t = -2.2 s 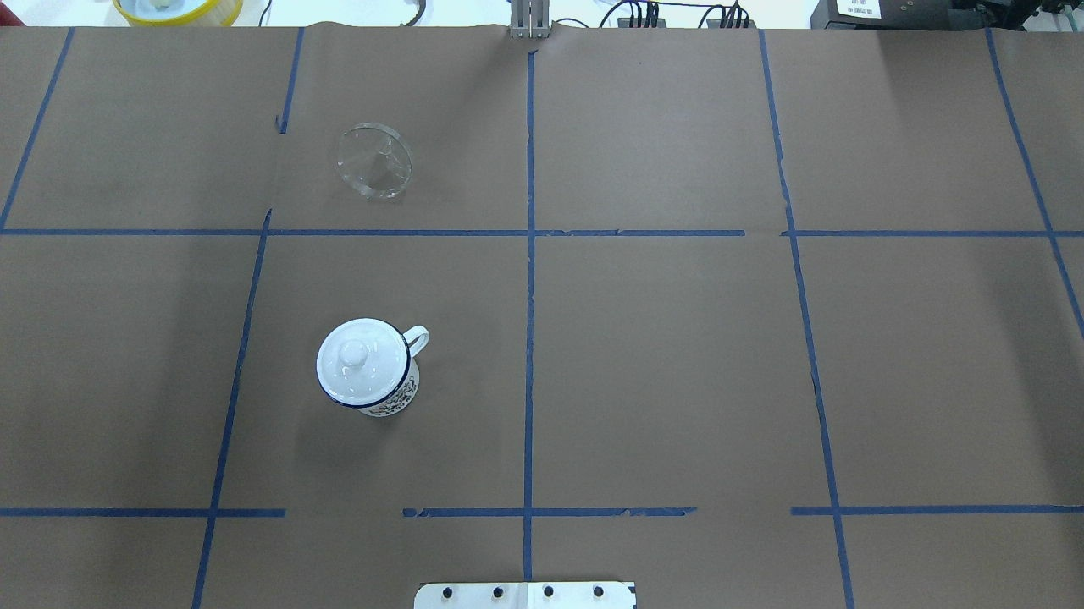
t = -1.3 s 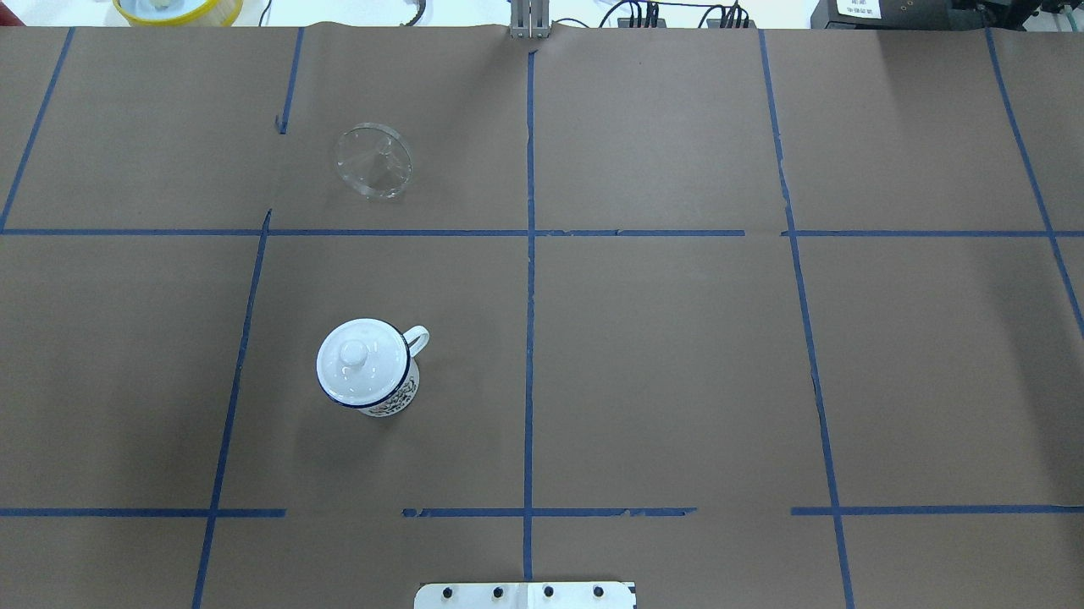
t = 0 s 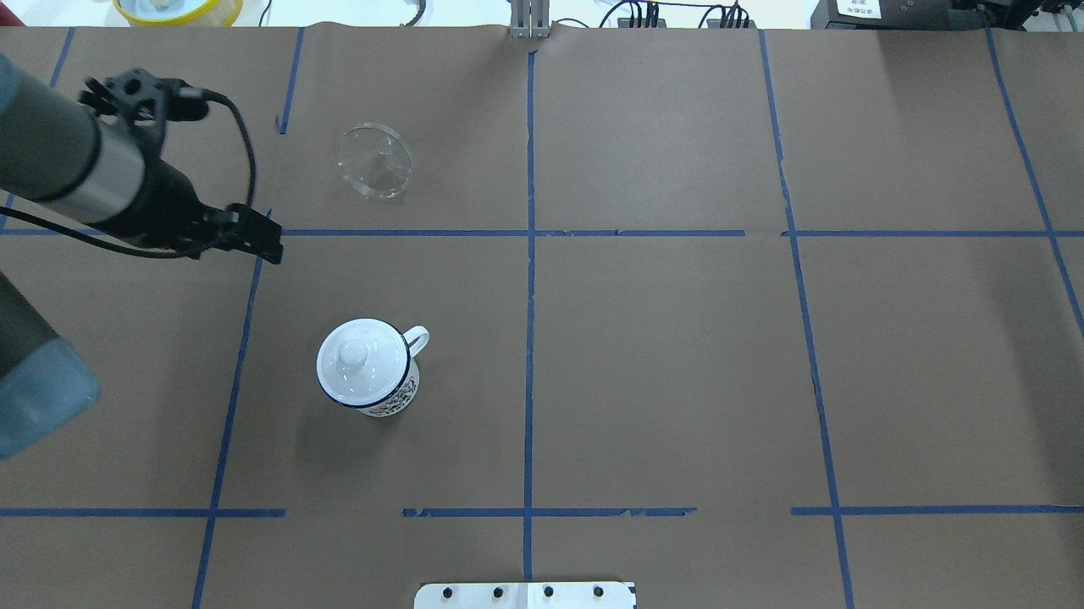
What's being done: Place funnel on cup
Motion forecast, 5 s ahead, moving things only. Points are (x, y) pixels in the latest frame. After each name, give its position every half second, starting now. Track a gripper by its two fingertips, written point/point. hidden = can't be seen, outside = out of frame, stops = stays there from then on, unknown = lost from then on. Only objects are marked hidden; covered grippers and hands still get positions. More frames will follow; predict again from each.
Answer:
white round lid: (361, 362) (361, 362) (361, 362) (361, 362) (361, 362) (361, 362) (360, 361) (341, 350) (298, 308) (278, 309) (278, 312)
robot's left gripper: (198, 248)/(272, 254) (294, 296)/(367, 304) (333, 328)/(402, 336) (326, 340)/(397, 346) (321, 345)/(388, 351) (327, 351)/(382, 355) (341, 354)/(368, 356) (315, 338)/(344, 341) (255, 295)/(285, 300) (251, 300)/(277, 305) (257, 305)/(281, 309)

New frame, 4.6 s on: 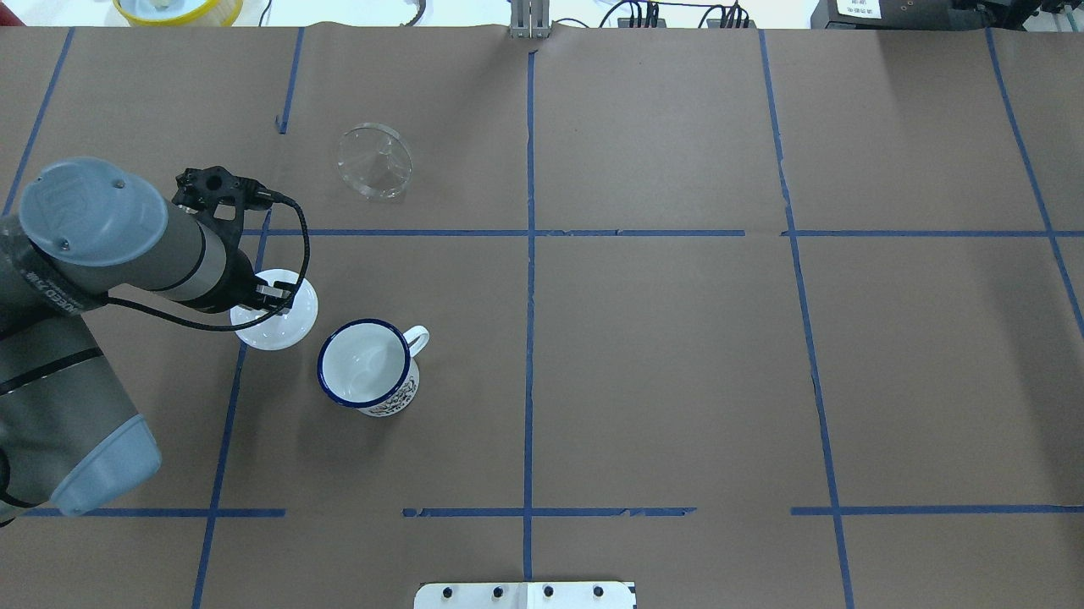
clear funnel: (374, 161) (374, 161) (374, 161) (374, 161) (374, 161) (374, 161) (374, 161) (374, 161) (370, 147) (360, 124) (301, 146)
robot's left gripper: (253, 301)/(279, 306) (258, 305)/(282, 309) (257, 302)/(295, 310) (276, 275)/(341, 279) (330, 219)/(388, 191) (361, 169)/(403, 127) (363, 159)/(401, 117) (371, 147)/(398, 117) (386, 120)/(389, 116) (374, 87)/(378, 83) (334, 111)/(339, 107)

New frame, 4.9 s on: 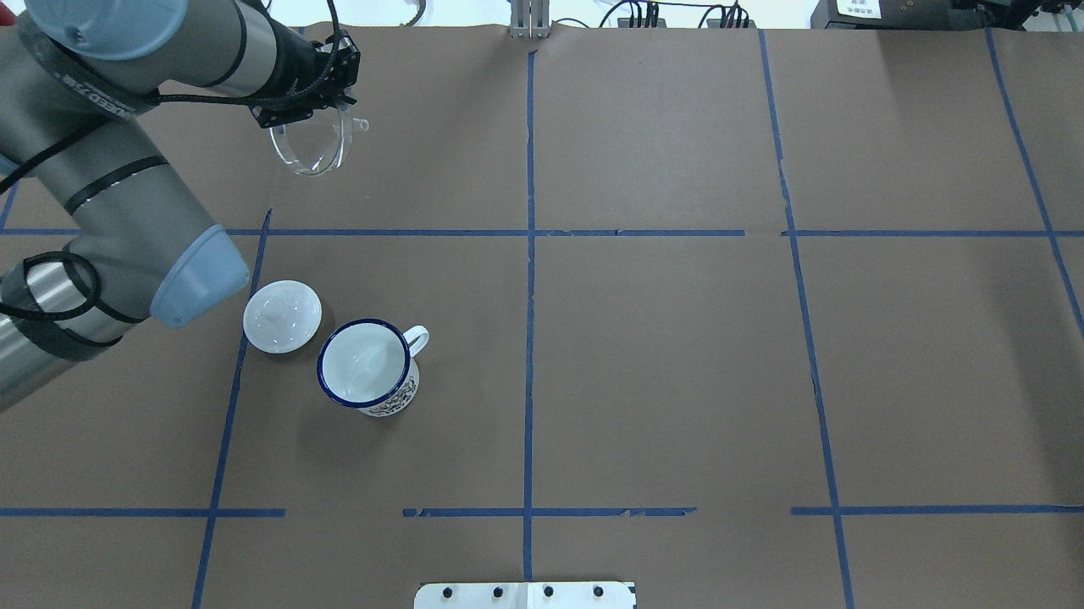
clear funnel: (312, 135) (264, 202) (294, 312) (329, 352) (356, 347) hidden hidden (361, 359) stops
robot's left gripper: (343, 103)/(348, 99) (306, 176)/(313, 173) (343, 312)/(350, 311) (368, 341)/(375, 341) (382, 335)/(389, 335) (373, 348)/(423, 346) (372, 339)/(448, 337) (334, 242)/(415, 243) (133, 118)/(215, 138) outside outside

